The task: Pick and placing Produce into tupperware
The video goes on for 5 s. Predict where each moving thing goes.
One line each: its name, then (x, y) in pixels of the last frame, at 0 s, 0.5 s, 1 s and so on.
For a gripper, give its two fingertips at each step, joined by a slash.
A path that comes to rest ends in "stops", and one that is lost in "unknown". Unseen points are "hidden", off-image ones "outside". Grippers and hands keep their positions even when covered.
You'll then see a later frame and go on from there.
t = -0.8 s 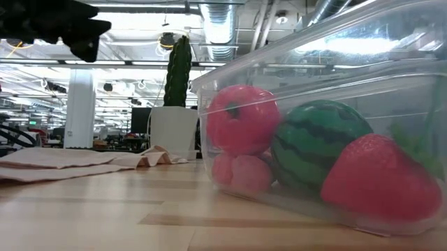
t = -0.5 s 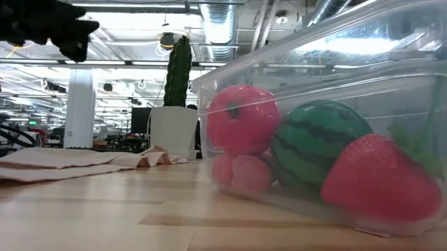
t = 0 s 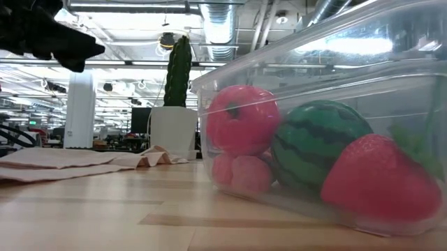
robot's left gripper: (104, 50)/(96, 43) (110, 59)/(103, 55) (110, 67)/(103, 63) stops
robot's right gripper: (403, 12)/(393, 19) (379, 58)/(373, 63) (382, 64)/(375, 70) stops

